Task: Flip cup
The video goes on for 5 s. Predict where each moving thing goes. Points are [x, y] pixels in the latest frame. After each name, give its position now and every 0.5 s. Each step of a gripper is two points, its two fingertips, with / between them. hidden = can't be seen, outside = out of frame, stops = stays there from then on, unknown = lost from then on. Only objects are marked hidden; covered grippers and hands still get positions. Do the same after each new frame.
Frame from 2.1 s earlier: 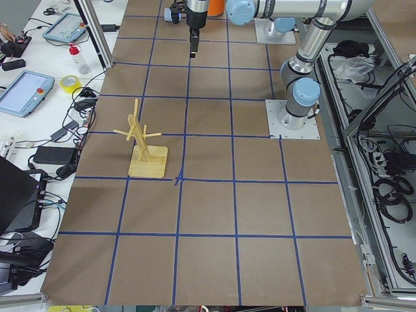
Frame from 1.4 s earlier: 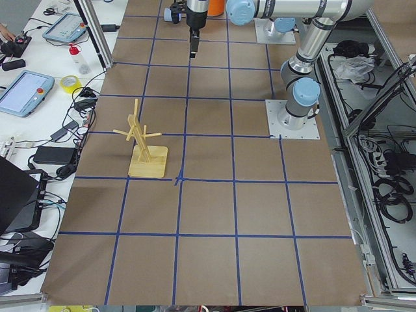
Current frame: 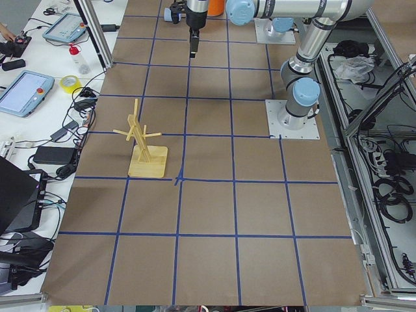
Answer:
light blue cup: [171, 15] [171, 15] [171, 15] [171, 15] [170, 15] [168, 16] [165, 16] [162, 19] [159, 39] [166, 51] [172, 63]
robot's right gripper: outside [185, 2]/outside [177, 13]/[180, 3] [176, 18]/[180, 9] [175, 21]/[178, 11] [175, 22]/[178, 13] [174, 21]/[176, 13] [168, 25]/[166, 17] [167, 43]/[159, 35] [173, 57]/[162, 52] [178, 64]/[166, 61]

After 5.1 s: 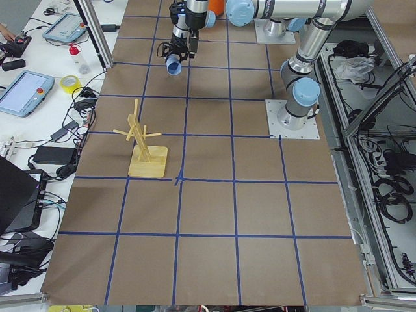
light blue cup: [174, 65] [178, 72] [179, 74] [180, 74] [179, 75] [179, 75] [179, 75] hidden hidden hidden hidden
robot's left gripper: [191, 58]/[191, 45] [192, 58]/[191, 45] [192, 58]/[192, 45] [193, 58]/[192, 45] [192, 59]/[192, 45] [189, 64]/[188, 49] [182, 80]/[181, 63] [181, 78]/[178, 61] [180, 78]/[177, 64] [178, 71]/[177, 68] [166, 66]/[166, 65]
robot's right gripper: [179, 65]/[167, 63] [184, 73]/[172, 71] [185, 74]/[173, 72] [186, 75]/[174, 73] [187, 73]/[172, 70] [179, 55]/[164, 49] [170, 33]/[159, 22] [170, 13]/[169, 3] outside outside outside

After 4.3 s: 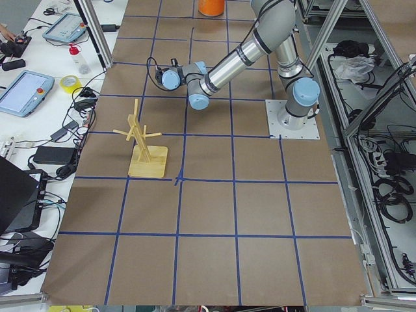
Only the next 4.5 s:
light blue cup: hidden hidden [152, 94] [153, 97] [155, 101] stops
robot's left gripper: [179, 74]/[178, 66] [174, 68]/[174, 67] [157, 75]/[157, 74] [153, 90]/[153, 89] [157, 93]/[158, 92] [158, 95]/[159, 92] [154, 85]/[159, 73] [175, 62]/[179, 50] [192, 54]/[194, 42] [183, 51]/[184, 39]

